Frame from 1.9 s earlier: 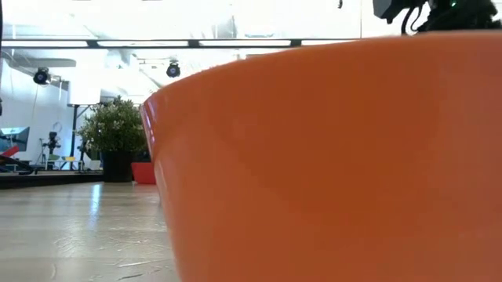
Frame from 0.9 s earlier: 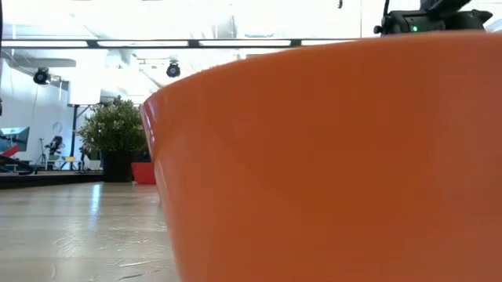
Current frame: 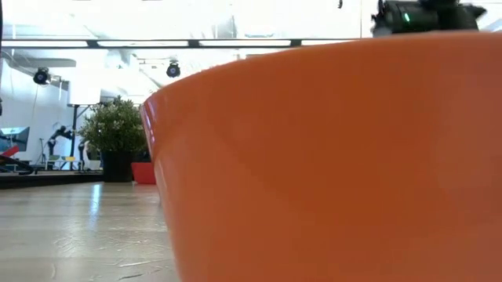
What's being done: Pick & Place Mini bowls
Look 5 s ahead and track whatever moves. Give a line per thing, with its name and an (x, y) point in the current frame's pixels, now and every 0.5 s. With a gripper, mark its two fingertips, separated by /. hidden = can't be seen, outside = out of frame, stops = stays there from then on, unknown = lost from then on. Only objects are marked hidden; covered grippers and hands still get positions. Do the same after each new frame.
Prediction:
robot's right gripper: (488, 170)/(488, 170) (422, 86)/(422, 86) (357, 65)/(357, 65) (309, 70)/(309, 70) (285, 93)/(285, 93) (286, 104)/(286, 104) (287, 108)/(287, 108) (286, 110)/(286, 110) (284, 110)/(284, 110) (284, 110)/(283, 110) (282, 94)/(279, 95)

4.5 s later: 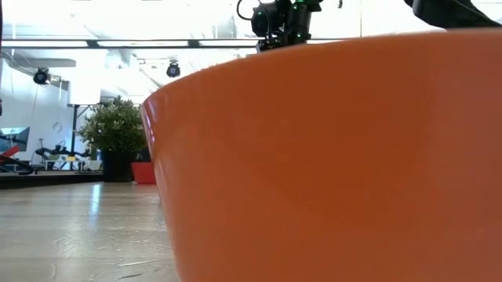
robot's right gripper: (284, 110)/(283, 110) (282, 94)/(279, 95) (301, 35)/(301, 36) outside outside outside outside outside outside outside outside

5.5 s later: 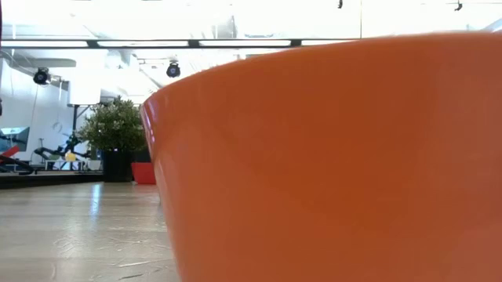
blue mini bowl: hidden hidden hidden hidden (355, 1) (342, 13) (320, 38) hidden hidden hidden hidden
robot's right gripper: outside outside outside outside (365, 19)/(365, 19) (353, 37)/(353, 37) (332, 58)/(332, 58) (332, 93)/(332, 93) (329, 100)/(329, 100) (335, 107)/(335, 107) (335, 108)/(336, 108)

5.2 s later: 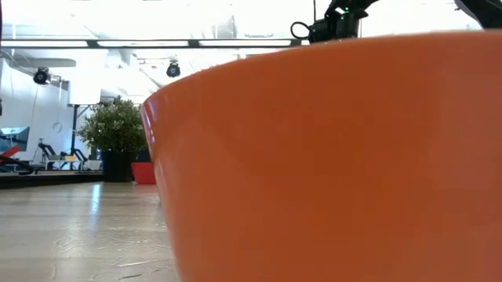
robot's left gripper: outside outside outside outside outside outside outside outside outside (153, 11)/(153, 11) (148, 63)/(148, 63)
robot's right gripper: (334, 107)/(336, 108) (328, 97)/(332, 100) (337, 93)/(339, 93) (344, 112)/(344, 112) (339, 111)/(339, 111) (332, 87)/(332, 87) (332, 103)/(333, 103) (332, 106)/(332, 106) (335, 44)/(335, 44) (345, 11)/(345, 11) outside

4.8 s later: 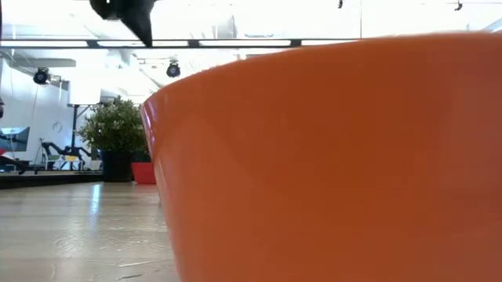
red mini bowl: (149, 173) (149, 173) (149, 173) (149, 173) (149, 173) (149, 173) (149, 173) (148, 173) (144, 173) (144, 173) (149, 163)
robot's left gripper: (148, 43)/(148, 43) (143, 86)/(144, 85) (143, 117)/(149, 117) (141, 149)/(145, 150) (147, 155)/(148, 156) (150, 160)/(151, 162) (149, 168)/(150, 171) (149, 170)/(149, 170) (150, 170)/(150, 170) (149, 170)/(149, 170) (157, 158)/(157, 158)
robot's right gripper: (351, 2)/(351, 2) outside outside outside (342, 5)/(342, 5) outside stops

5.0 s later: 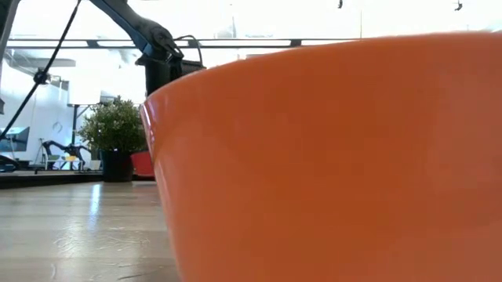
red mini bowl: (149, 163) (150, 140) (151, 116) (155, 90) (172, 59) (205, 28) (219, 17) (222, 20) (228, 24) (231, 22) (233, 21)
robot's left gripper: (157, 158)/(157, 158) (153, 139)/(153, 139) (157, 100)/(157, 100) (151, 74)/(151, 74) (161, 33)/(161, 33) (195, 23)/(195, 23) (207, 21)/(207, 21) (208, 26)/(208, 26) (212, 32)/(212, 32) (214, 29)/(214, 29) (217, 24)/(217, 24)
robot's right gripper: outside outside outside outside (335, 4)/(335, 4) outside outside outside outside/(257, 6) (249, 11)/(255, 18) (247, 21)/(253, 26)

